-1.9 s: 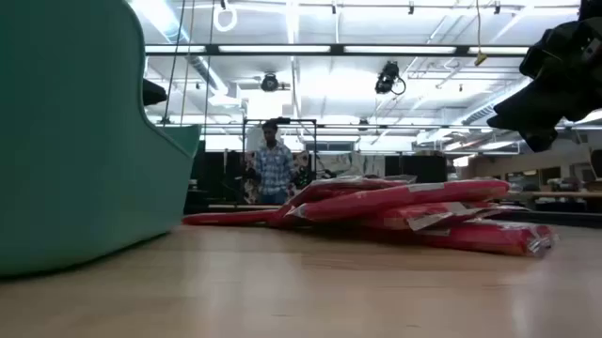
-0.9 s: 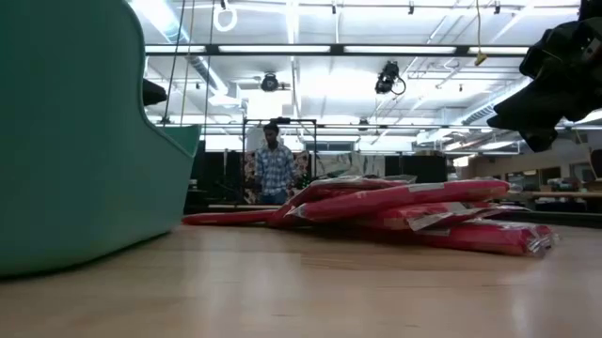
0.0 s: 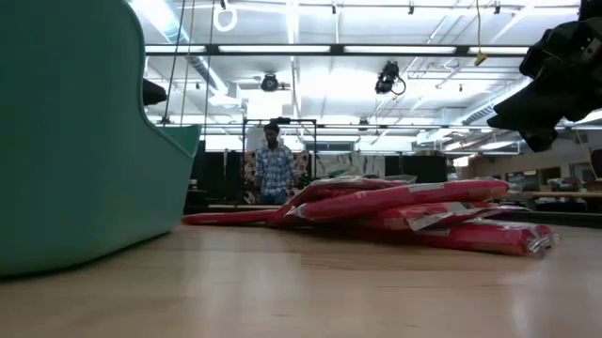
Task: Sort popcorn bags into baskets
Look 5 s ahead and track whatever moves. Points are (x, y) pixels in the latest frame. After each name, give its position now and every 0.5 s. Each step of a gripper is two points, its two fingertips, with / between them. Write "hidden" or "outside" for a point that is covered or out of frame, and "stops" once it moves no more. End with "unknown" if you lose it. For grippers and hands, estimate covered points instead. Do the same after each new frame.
robot's left gripper: (171, 94)/(171, 91) (170, 63)/(170, 58) (176, 12)/(175, 6) (228, 32)/(228, 27) (280, 25)/(283, 15) (304, 54)/(317, 29) (306, 65)/(319, 41) (307, 90)/(319, 70) (311, 138)/(304, 142) (310, 180)/(288, 196) (303, 199)/(283, 219)
robot's right gripper: (492, 114)/(486, 125) (491, 111)/(486, 123) (488, 108)/(484, 120) (470, 52)/(467, 67) (478, 14)/(472, 32) (469, 19)/(463, 38) (464, 12)/(458, 32) (450, 9)/(446, 28) (446, 6)/(442, 25) stops

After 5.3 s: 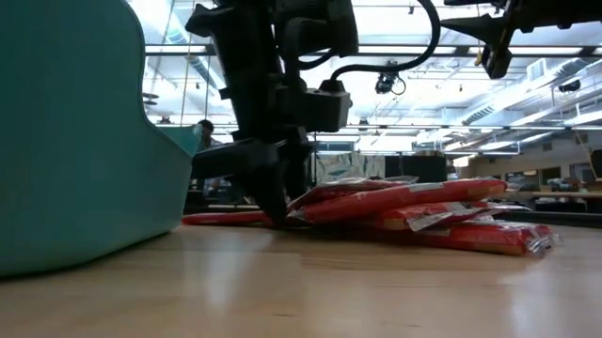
teal plastic basket: (75, 146) (75, 146) (75, 146) (75, 146) (75, 146) (75, 146) (85, 145) (96, 144) (103, 144) (103, 144) (95, 145)
red popcorn bag: (339, 199) (318, 197) (299, 115) (271, 38) (199, 4) (123, 47) hidden hidden (132, 98) (127, 109) hidden
red popcorn bag: (401, 199) (404, 201) (399, 201) (395, 202) (392, 203) (365, 208) (345, 212) stops
robot's left gripper: (303, 207)/(289, 224) (289, 200)/(289, 201) (295, 98)/(295, 97) outside outside outside (105, 88)/(106, 87) (117, 39)/(118, 38) (121, 30)/(122, 29) (171, 91)/(172, 90) (135, 121)/(137, 120)
robot's right gripper: (443, 7)/(440, 26) (443, 8)/(439, 27) (442, 6)/(439, 25) (441, 3)/(438, 21) (440, 1)/(437, 19) outside/(437, 17) outside/(438, 13) stops

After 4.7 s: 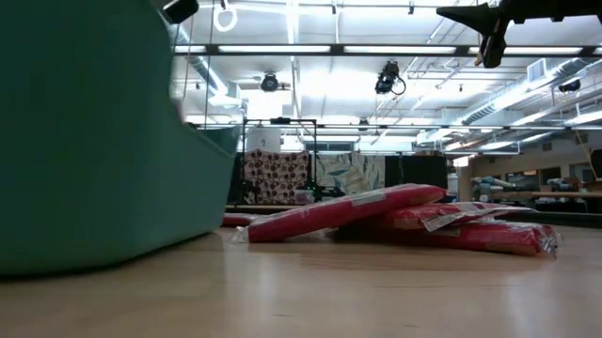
teal plastic basket: (102, 145) (91, 146) (81, 147) (74, 149) (71, 150) (69, 151) (75, 151) (98, 149) (126, 143) (110, 145) (98, 146)
red popcorn bag: (124, 117) hidden hidden (124, 131) (113, 136) (103, 143) (149, 105) (188, 101) (213, 103) (167, 129) (144, 149)
red popcorn bag: (342, 212) (342, 212) (342, 212) (342, 212) (342, 212) (342, 212) (342, 212) (342, 212) (355, 210) (354, 210) (348, 211)
robot's left gripper: (155, 109)/(157, 108) (148, 102)/(150, 101) (144, 116)/(146, 114) (139, 109)/(141, 108) (131, 72)/(133, 70) (87, 111)/(89, 109) (146, 61)/(147, 60) (218, 73)/(219, 73) (221, 53)/(222, 51) (189, 78)/(191, 75) (163, 121)/(168, 115)
robot's right gripper: outside/(437, 12) outside/(437, 8) outside/(438, 7) outside/(438, 5) outside/(434, 6) outside/(405, 12) outside stops

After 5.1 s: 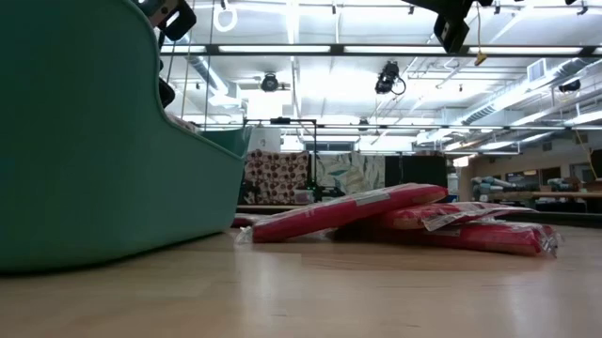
teal plastic basket: (96, 146) (90, 147) (78, 151) (72, 152) (72, 152) (72, 152) (72, 152) (72, 152) (72, 152) (72, 152) (77, 126)
robot's left gripper: (158, 119)/(163, 113) (148, 125)/(155, 119) (79, 120)/(85, 116) (148, 74)/(152, 69) (271, 14)/(273, 9) (273, 52)/(274, 49) (263, 107)/(267, 102) (253, 148)/(258, 139) (261, 157)/(261, 153) (232, 189)/(225, 187) (224, 200)/(219, 198)
robot's right gripper: outside outside outside outside outside/(399, 3) outside/(401, 13) (397, 7)/(394, 26) (395, 21)/(394, 38) stops

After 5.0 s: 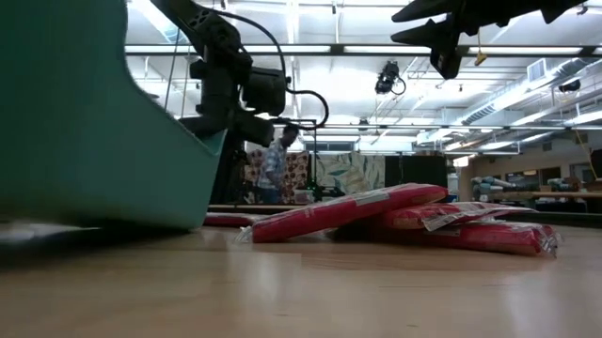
teal plastic basket: (77, 126) (67, 154) (67, 154) (67, 154) (67, 154) (67, 154) (67, 154) (67, 154) (67, 154) (62, 157) (61, 158)
red popcorn bag: (231, 220) (231, 220) (231, 220) (231, 219) (232, 218) (232, 218) (232, 218) (233, 218) (235, 217) (244, 196) (248, 173)
robot's left gripper: (224, 200)/(219, 198) (240, 179)/(242, 175) (226, 209)/(233, 208) (226, 212)/(232, 214) (239, 182)/(241, 182) (239, 183)/(227, 187) (235, 201)/(217, 206) (229, 210)/(212, 218) (223, 214)/(220, 216) (232, 181)/(232, 182) (234, 155)/(234, 155)
robot's right gripper: (394, 20)/(393, 38) (394, 18)/(393, 36) (393, 11)/(391, 29) (393, 10)/(392, 28) (394, 13)/(392, 31) (393, 16)/(392, 34) (391, 12)/(391, 30) (391, 9)/(390, 27) (391, 7)/(391, 25) (391, 4)/(390, 23) (395, 11)/(394, 29)

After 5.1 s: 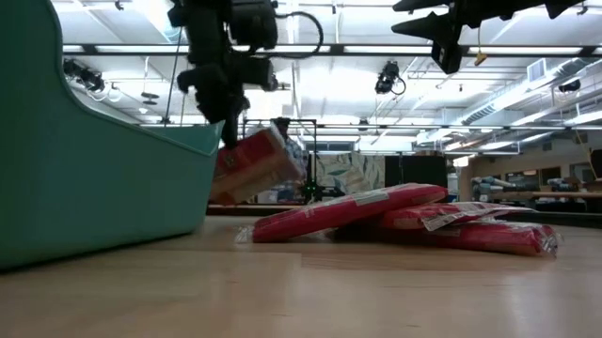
red popcorn bag: (248, 168) (262, 76) (202, 55) (141, 34) (109, 111) hidden hidden hidden hidden hidden hidden
robot's left gripper: (237, 146)/(237, 146) (253, 57)/(253, 57) (193, 6)/(193, 6) outside (40, 59)/(40, 59) (9, 56)/outside outside outside (333, 38)/(338, 27) (354, 113)/(371, 101) (357, 177)/(374, 186)
robot's right gripper: (395, 13)/(394, 31) (400, 14)/(398, 32) (400, 32)/(401, 48) (399, 37)/(402, 53) (399, 39)/(402, 55) (399, 39)/(402, 55) (400, 36)/(403, 52) (418, 49)/(419, 66) (458, 102)/(457, 114) (457, 113)/(457, 123) (451, 110)/(451, 120)

